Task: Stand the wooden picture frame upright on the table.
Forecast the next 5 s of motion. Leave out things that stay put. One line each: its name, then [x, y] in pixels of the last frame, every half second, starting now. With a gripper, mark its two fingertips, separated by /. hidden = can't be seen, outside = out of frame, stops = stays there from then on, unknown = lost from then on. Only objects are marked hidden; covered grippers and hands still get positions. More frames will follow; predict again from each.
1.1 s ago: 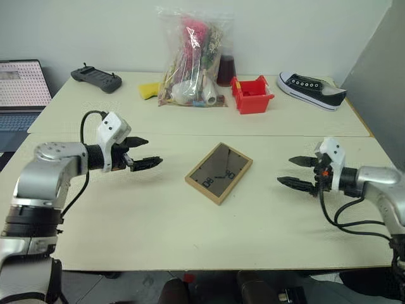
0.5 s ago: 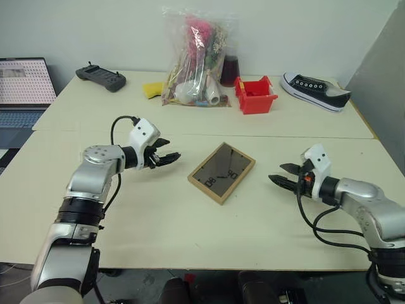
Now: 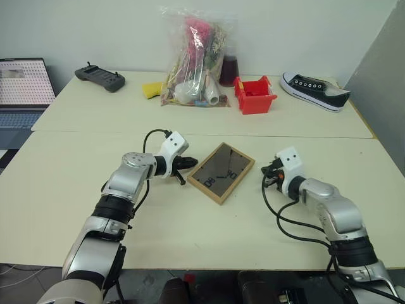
wooden picture frame: [221, 173] [217, 178] [214, 185] [213, 185] [210, 187] [206, 191] [207, 184] [204, 163] [206, 162] [211, 164] [219, 166]
left gripper: [197, 161]/[198, 161] [193, 184]/[194, 184] [188, 202]/[189, 203] [184, 197]/[187, 195] [197, 202]/[204, 196] [210, 202]/[213, 200] [207, 198]/[210, 197] [200, 180]/[203, 179] [201, 180]/[204, 179] [204, 181]/[207, 180] [210, 183]/[214, 182]
right gripper: [262, 168]/[261, 170] [241, 171]/[240, 173] [238, 176]/[237, 178] [245, 173]/[243, 174] [230, 176]/[229, 177] [230, 174]/[228, 175] [233, 158]/[230, 162] [224, 139]/[218, 154] [219, 145]/[214, 166] [235, 141]/[231, 165] [242, 133]/[243, 155]

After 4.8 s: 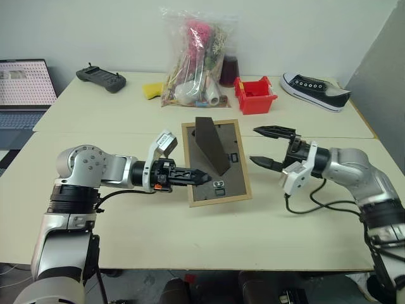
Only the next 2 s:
wooden picture frame: [216, 162] [224, 171] [230, 168] [226, 150] [221, 142]
left gripper: [208, 180]/[211, 178] [213, 189]/[218, 187] [203, 175]/[209, 171] [184, 151]/[200, 158] [173, 145]/[194, 160]
right gripper: [253, 129]/[249, 158] [227, 138]/[233, 152] [234, 139]/[238, 150] [229, 149]/[229, 157] [223, 158]/[220, 165]

